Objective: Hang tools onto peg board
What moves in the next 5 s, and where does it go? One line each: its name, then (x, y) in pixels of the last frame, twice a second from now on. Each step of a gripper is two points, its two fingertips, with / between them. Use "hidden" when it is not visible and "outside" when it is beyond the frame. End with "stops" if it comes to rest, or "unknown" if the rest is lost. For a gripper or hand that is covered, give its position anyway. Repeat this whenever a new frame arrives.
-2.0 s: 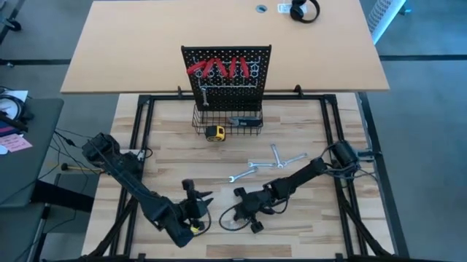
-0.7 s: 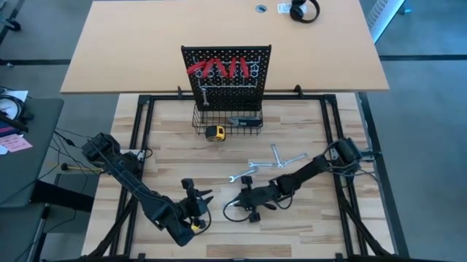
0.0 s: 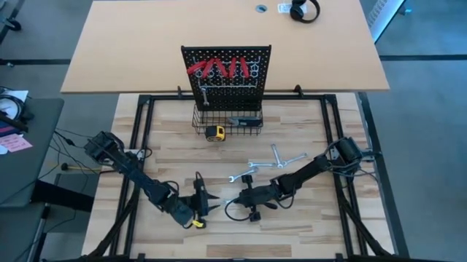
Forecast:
robot's left gripper: (220, 199)/(220, 205) (226, 210)/(226, 211) (225, 208)/(225, 208) (223, 208)/(223, 208) (226, 207)/(226, 207) (228, 205)/(229, 208) (228, 200)/(229, 208) (232, 199)/(232, 207) (234, 202)/(235, 209) (232, 205)/(232, 206) (232, 202)/(232, 203)
robot's right gripper: (234, 202)/(234, 202) (235, 204)/(235, 203) (238, 205)/(237, 204) (242, 209)/(240, 201) (241, 208)/(240, 202) (238, 203)/(238, 203) (239, 204)/(238, 198) (249, 210)/(248, 201) (249, 210)/(249, 202) (249, 211)/(248, 204) (242, 210)/(242, 202)

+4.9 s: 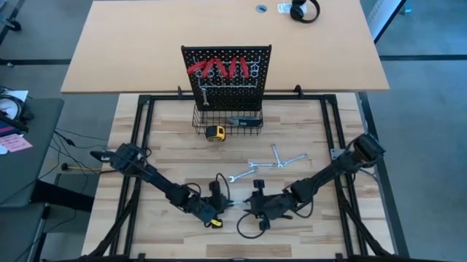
small silver wrench: (238, 203) (237, 203) (237, 203) (237, 194) (236, 183) (234, 175) (233, 173) (232, 168) (220, 147) (217, 118) (217, 105)
robot's left gripper: (232, 202)/(232, 203) (234, 203)/(234, 203) (234, 204)/(234, 204) (229, 199)/(229, 200) (219, 192)/(220, 194) (227, 176)/(230, 186) (230, 160)/(234, 168) (227, 166)/(229, 171) (210, 165)/(212, 171) stops
robot's right gripper: (244, 211)/(243, 203) (236, 209)/(236, 200) (238, 206)/(237, 199) (239, 201)/(239, 200) (243, 184)/(243, 183) (239, 173)/(239, 172) (237, 173)/(237, 172) (236, 166)/(237, 166) (225, 153)/(225, 152) (219, 117)/(220, 117) (216, 112)/(216, 112)

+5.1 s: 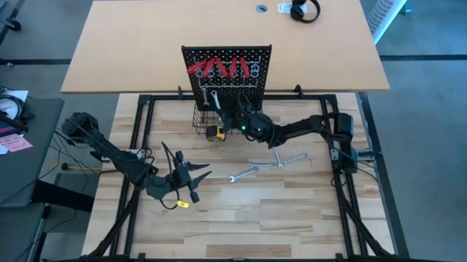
robot's left gripper: (210, 165)/(212, 170) (210, 165)/(212, 170) (210, 165)/(212, 170) (210, 165)/(212, 170) (210, 165)/(212, 170) (209, 166)/(212, 171) (209, 167)/(211, 172) (209, 170)/(210, 175) (210, 171)/(212, 176) (232, 185)/(232, 190) (249, 183)/(251, 191)
robot's right gripper: (217, 110)/(217, 110) (216, 110)/(217, 110) (217, 108)/(218, 108) (218, 104)/(219, 104) (216, 106)/(219, 105) (214, 115)/(220, 112) (216, 131)/(220, 123) (253, 175)/(252, 167) (261, 187)/(260, 179) (255, 175)/(258, 163) (267, 170)/(273, 159)

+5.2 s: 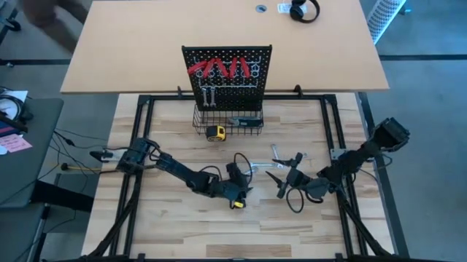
large silver wrench: (244, 175) (243, 177) (242, 181) (242, 183) (242, 184) (242, 185) (241, 187) (240, 188) (241, 183) (244, 175) (232, 140)
robot's left gripper: (251, 177)/(253, 187) (246, 174)/(248, 181) (242, 181)/(243, 181) (244, 184)/(244, 184) (244, 184)/(244, 184) (244, 185)/(244, 185) (239, 186)/(239, 192) (234, 191)/(234, 196) (235, 187)/(235, 187) (237, 176)/(237, 176) (235, 139)/(235, 139)
robot's right gripper: (266, 171)/(272, 159) (266, 171)/(272, 160) (266, 173)/(272, 161) (264, 180)/(268, 167) (255, 191)/(256, 179) (251, 189)/(251, 187) (251, 188)/(251, 187) (252, 187)/(252, 186) (254, 187)/(254, 185) (269, 178)/(271, 174) (267, 175)/(269, 172)

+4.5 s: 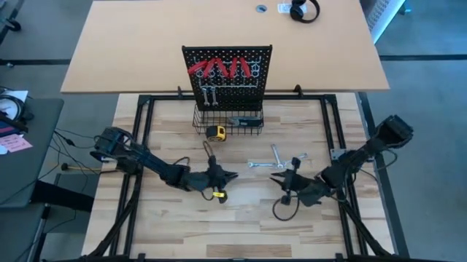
large silver wrench: (244, 175) (232, 140) (223, 117) (215, 113) (216, 110) (220, 107) (221, 106) (221, 105) (220, 105) (212, 109) (212, 110)
robot's left gripper: (237, 176)/(237, 176) (235, 139)/(235, 139) (219, 129)/(219, 129) (217, 124)/(217, 124) (218, 121)/(218, 121) (225, 119)/(225, 119) (221, 116)/(221, 116) (220, 115)/(222, 115) (220, 114)/(223, 115) (217, 118)/(220, 122) (208, 144)/(212, 149)

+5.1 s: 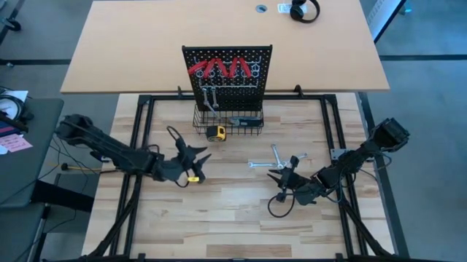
medium silver wrench: (262, 164) (262, 164) (262, 164) (262, 164) (262, 164) (262, 164) (258, 174) (254, 183) (250, 192) stops
robot's left gripper: (208, 147)/(212, 153) (209, 151)/(213, 157) (210, 152)/(213, 157) (210, 152)/(213, 157) (210, 152)/(213, 157) (209, 152)/(213, 157) (210, 153)/(213, 159) (212, 159)/(214, 165) stops
robot's right gripper: (267, 174)/(268, 170) (272, 172)/(273, 168) (272, 180)/(274, 168) (263, 173)/(264, 162) (259, 175)/(259, 164) (259, 173)/(259, 167) (243, 187)/(243, 186) (256, 193)/(254, 188) (260, 189)/(258, 182) (255, 190)/(253, 179) (250, 185)/(248, 177)

